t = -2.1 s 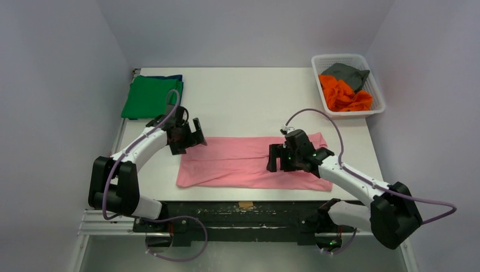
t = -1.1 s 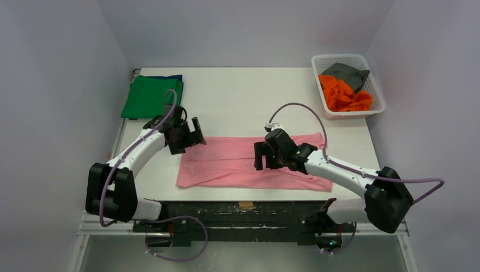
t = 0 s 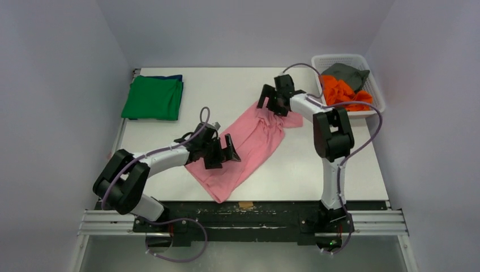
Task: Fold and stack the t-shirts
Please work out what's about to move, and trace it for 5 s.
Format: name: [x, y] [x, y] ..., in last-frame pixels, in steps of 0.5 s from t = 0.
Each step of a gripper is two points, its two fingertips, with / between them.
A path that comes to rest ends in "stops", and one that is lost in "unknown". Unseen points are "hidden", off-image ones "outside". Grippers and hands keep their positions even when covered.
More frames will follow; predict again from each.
pink t-shirt: [242, 149] [242, 136] [242, 136] [242, 136] [242, 138] [242, 137] [244, 127] [244, 122] stops
robot's left gripper: [223, 167]/[240, 161] [247, 176]/[265, 172] [218, 171]/[237, 169] [204, 189]/[215, 187] [215, 187]/[215, 187] [216, 196]/[216, 196] [224, 163]/[224, 163] [224, 129]/[224, 129] [214, 119]/[231, 111] [203, 151]/[220, 144] [218, 152]/[221, 150]
robot's right gripper: [257, 108]/[273, 113] [239, 94]/[253, 92] [249, 105]/[267, 102] [249, 183]/[263, 177] [253, 197]/[258, 195] [257, 202]/[257, 202] [258, 169]/[258, 169] [259, 133]/[259, 133] [258, 116]/[271, 120] [259, 144]/[272, 145] [260, 152]/[265, 152]

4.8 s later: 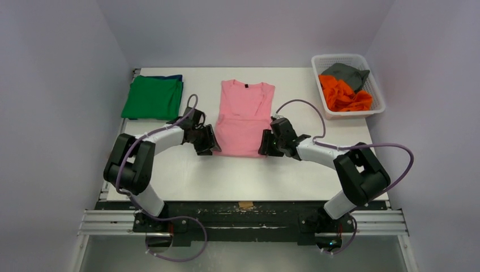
pink t-shirt: [244, 119] [245, 124] [242, 151] [243, 143] [243, 137] [242, 135] stops
robot's left gripper: [213, 154]/[220, 150] [220, 158]/[220, 158] [213, 176]/[213, 176] [215, 135]/[215, 135] [216, 115]/[223, 112] [205, 126]/[223, 119] [213, 121]/[222, 118] [220, 118]/[220, 118] [224, 110]/[224, 110] [210, 114]/[227, 110] [217, 130]/[231, 126]
robot's right gripper: [259, 152]/[266, 152] [261, 159]/[261, 159] [265, 182]/[265, 182] [270, 143]/[270, 143] [265, 115]/[276, 120] [265, 110]/[280, 111] [256, 119]/[266, 116] [260, 116]/[260, 116] [270, 117]/[270, 117] [273, 108]/[290, 112] [282, 128]/[299, 131]

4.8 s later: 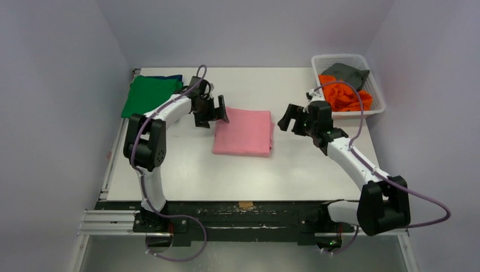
pink t-shirt: [243, 132] [243, 131] [216, 116] [175, 89] [166, 84] [156, 89] [151, 92] stops
robot's left gripper: [211, 126]/[228, 122] [231, 132]/[231, 132] [203, 105]/[203, 105] [164, 74]/[165, 74] [153, 70]/[153, 70] [135, 87]/[136, 87] [118, 85]/[139, 81] [161, 79]/[179, 81] [167, 109]/[177, 110] [167, 109]/[167, 109] [169, 100]/[169, 100]
robot's right gripper: [279, 123]/[296, 126] [284, 125]/[301, 128] [288, 128]/[306, 130] [287, 129]/[305, 131] [286, 131]/[305, 133] stops

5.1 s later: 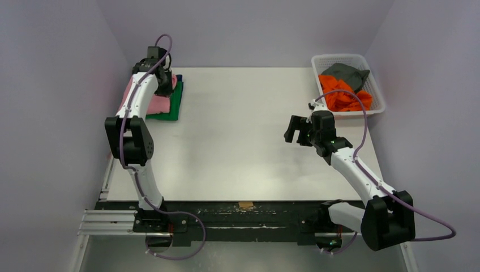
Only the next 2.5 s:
robot's left gripper: [167, 96]/[168, 96] [167, 113]/[170, 113] [167, 107]/[167, 107] [179, 111]/[179, 111] [158, 97]/[180, 92] [170, 159]/[188, 151]
robot's right gripper: [285, 134]/[304, 137] [285, 135]/[304, 138] [285, 136]/[304, 138] [285, 137]/[304, 140] [289, 133]/[308, 137] [304, 136]/[323, 145]

